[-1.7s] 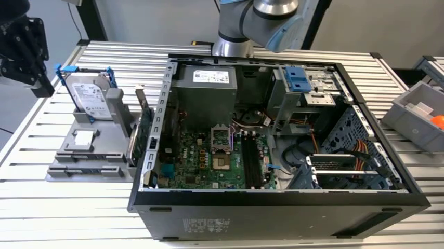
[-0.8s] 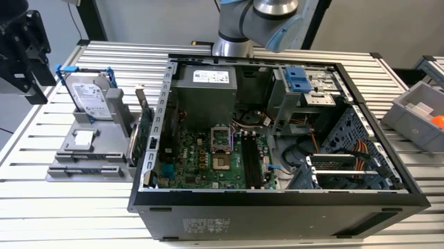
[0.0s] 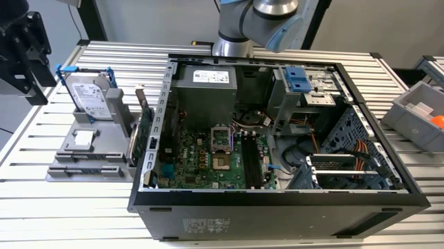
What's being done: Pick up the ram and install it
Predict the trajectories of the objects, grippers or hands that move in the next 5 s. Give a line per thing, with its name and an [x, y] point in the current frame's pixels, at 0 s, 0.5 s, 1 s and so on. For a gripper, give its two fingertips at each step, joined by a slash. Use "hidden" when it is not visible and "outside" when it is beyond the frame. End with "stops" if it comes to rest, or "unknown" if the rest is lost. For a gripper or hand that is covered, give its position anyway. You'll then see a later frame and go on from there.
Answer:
gripper: [51, 70]/[32, 108] [53, 71]/[33, 109] [54, 74]/[35, 111] [56, 76]/[36, 114] [59, 78]/[37, 116] [61, 80]/[38, 118] [63, 83]/[40, 120] [65, 85]/[43, 123] [66, 86]/[45, 124] stops

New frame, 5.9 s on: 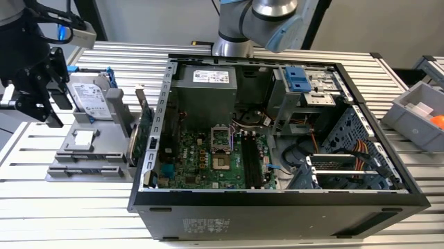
gripper: [68, 94]/[48, 131] [70, 98]/[51, 135] [71, 100]/[52, 137] [73, 103]/[54, 140] [73, 109]/[55, 146] [74, 114]/[56, 152] [76, 117]/[57, 155] [77, 120]/[59, 158] [79, 123]/[61, 160] [80, 126]/[63, 163] [81, 130]/[64, 168]

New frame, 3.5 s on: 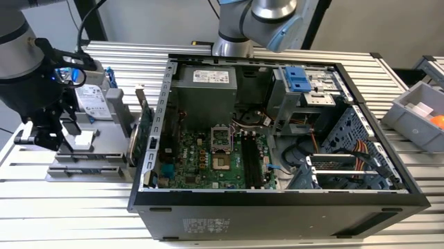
gripper: [77, 120]/[59, 158] [79, 123]/[61, 160] [80, 126]/[63, 163] [81, 130]/[64, 168] [84, 137]/[68, 174] [85, 140]/[70, 177] [86, 143]/[71, 180] [87, 146]/[72, 183] [89, 148]/[74, 185] stops

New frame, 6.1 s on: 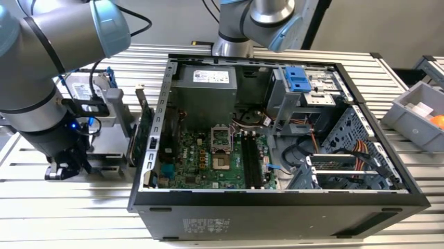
gripper: [85, 170]/[85, 170] [85, 170]/[85, 170] [85, 170]/[85, 170] [85, 170]/[85, 170] [84, 170]/[84, 170] [83, 168]/[83, 168] [82, 167]/[82, 167] [82, 166]/[82, 166] [81, 166]/[81, 166] stops

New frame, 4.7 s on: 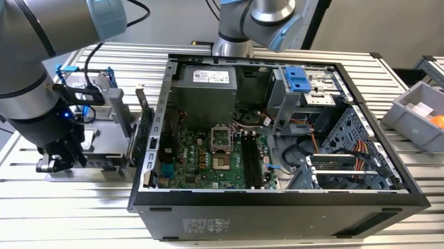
RAM stick: [82, 165] [81, 163] [80, 162] [78, 160] [77, 158] [76, 156] [75, 155] [74, 154] stops
gripper: [80, 164]/[80, 164] [79, 162]/[79, 162] [78, 161]/[78, 161] [77, 159]/[77, 159] [75, 158]/[75, 158] [74, 156]/[74, 156] [73, 154]/[73, 154] [72, 153]/[72, 153] stops

